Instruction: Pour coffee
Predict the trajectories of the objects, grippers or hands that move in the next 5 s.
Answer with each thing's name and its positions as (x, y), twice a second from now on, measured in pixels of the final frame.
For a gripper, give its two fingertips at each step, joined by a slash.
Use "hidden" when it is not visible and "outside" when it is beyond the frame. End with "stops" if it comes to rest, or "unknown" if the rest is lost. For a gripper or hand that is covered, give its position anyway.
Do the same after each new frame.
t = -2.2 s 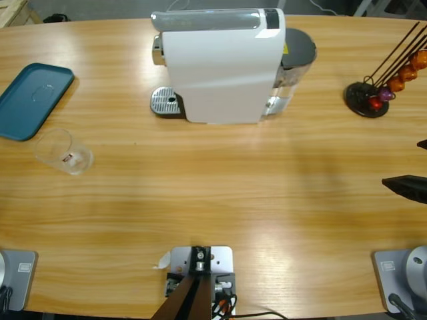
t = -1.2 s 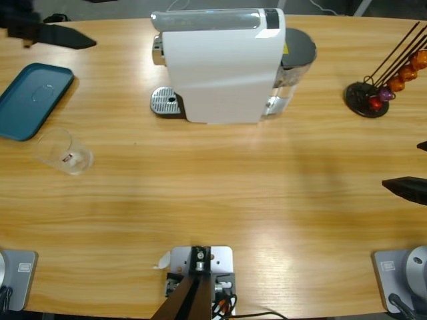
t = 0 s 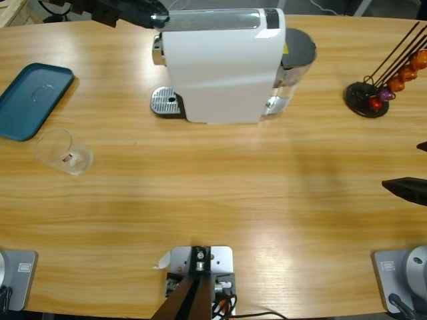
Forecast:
silver coffee machine lever: (206, 20) (206, 17) (226, 9) (256, 3) stops
orange coffee capsule: (420, 59) (420, 59) (420, 59) (420, 59) (420, 59) (420, 59) (420, 59) (419, 58) (423, 47) (426, 35) (426, 34)
robot's left gripper: (146, 5)/(147, 5) (143, 1)/(143, 1) outside outside (30, 9)/(58, 57) (23, 42)/(52, 76) (32, 46)/(62, 78) (37, 58)/(67, 88) (42, 67)/(71, 95) (50, 92)/(78, 121) (29, 106)/(55, 136)
robot's right gripper: (401, 183)/outside (401, 183)/outside (401, 183)/outside (414, 166)/outside outside (420, 62)/outside (415, 64)/outside (420, 62)/outside (426, 49)/outside outside outside

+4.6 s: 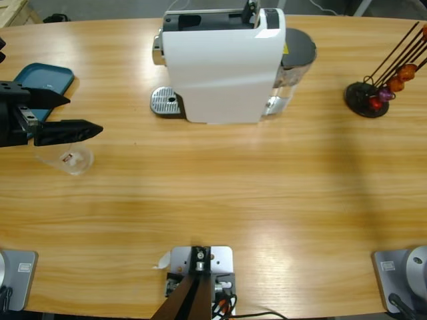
orange coffee capsule: (426, 33) (426, 34) (426, 35) hidden hidden (385, 81) stops
robot's left gripper: (49, 93)/(77, 122) (27, 107)/(52, 137) (28, 108)/(52, 139) (29, 106)/(53, 136) (29, 105)/(53, 135) (32, 107)/(56, 137) (37, 108)/(61, 137) (38, 109)/(62, 139) (42, 110)/(65, 140) stops
robot's right gripper: outside outside (410, 19)/outside (426, 27)/outside outside outside outside (405, 72)/outside (404, 78)/outside (412, 77)/(412, 77) (412, 76)/(412, 76)

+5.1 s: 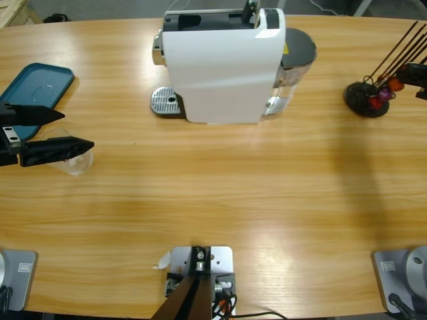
orange coffee capsule: (406, 72) (416, 58) hidden hidden (314, 8) (260, 9) (169, 11) (179, 14) (186, 16) hidden hidden
robot's left gripper: (42, 110)/(66, 139) (42, 110)/(66, 139) (44, 115)/(67, 145) (44, 118)/(68, 148) (44, 113)/(68, 143) (23, 98)/(44, 129) (13, 93)/(34, 123) (14, 93)/(34, 123) (17, 101)/(39, 129) (19, 102)/(39, 130) outside/(11, 151)
robot's right gripper: (412, 76)/(412, 76) (423, 66)/(423, 66) outside outside (373, 19)/(373, 19) outside (183, 14)/(183, 14) (195, 19)/(195, 19) (189, 44)/outside (186, 26)/(197, 7) (319, 22)/(319, 22)

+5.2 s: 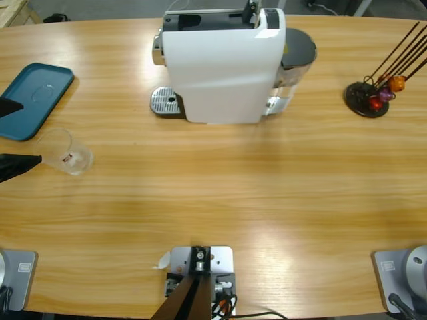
silver coffee machine lever: (256, 3) (256, 3) (246, 2) (225, 6) (207, 13) (206, 19) stops
robot's left gripper: outside outside outside outside outside outside outside (4, 130)/(32, 159) (36, 133)/(49, 147) (36, 127)/(58, 156) (26, 130)/(48, 163)
robot's right gripper: outside outside outside outside (162, 15)/(162, 15) (135, 26)/(190, 23) outside (315, 92)/(358, 61) (320, 96)/(363, 66) (327, 91)/(370, 65) (333, 91)/(375, 65)

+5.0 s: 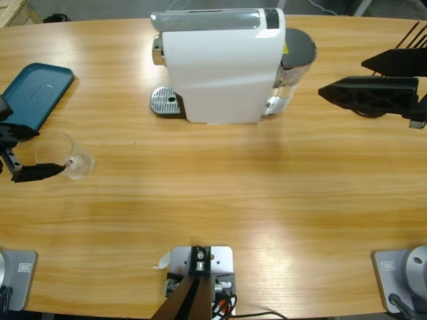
clear glass cup: (65, 156) (75, 151) (85, 145) (87, 144) (88, 142) (104, 122) (125, 96) (144, 79) (157, 89) stops
robot's left gripper: (26, 130)/(48, 163) (45, 153)/(46, 155) (45, 136)/(63, 171) (60, 118)/(80, 148) (74, 122)/(84, 135) (79, 129)/(80, 129) (94, 65)/(95, 66) (135, 60)/(136, 62) (151, 69)/(152, 75) (156, 62)/(157, 71) (152, 55)/(158, 87)
robot's right gripper: (333, 91)/(375, 65) (335, 94)/(376, 70) (334, 96)/(375, 71) (334, 96)/(375, 71) (334, 97)/(374, 73) (333, 97)/(374, 73) (336, 99)/(376, 75) (325, 87)/(365, 67) stops

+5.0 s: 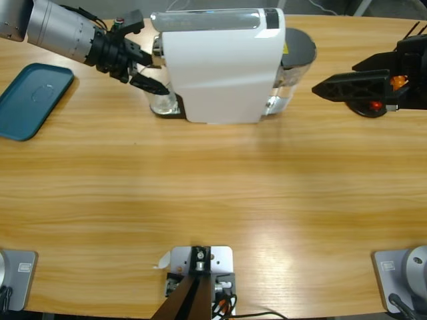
robot's left gripper: (152, 55)/(158, 87) (129, 43)/(137, 74) (72, 76)/(82, 110) (64, 105)/(75, 140) (65, 106)/(76, 141) (67, 107)/(78, 141) (67, 107)/(78, 141) (67, 107)/(78, 141) (41, 112)/(49, 153) (8, 137)/(10, 184) outside
robot's right gripper: (324, 88)/(363, 68) (330, 69)/(370, 48) outside outside (278, 1)/(278, 1) (277, 9)/(277, 9) (277, 8)/(277, 8) outside (361, 97)/(404, 66) (403, 153)/outside (414, 145)/outside

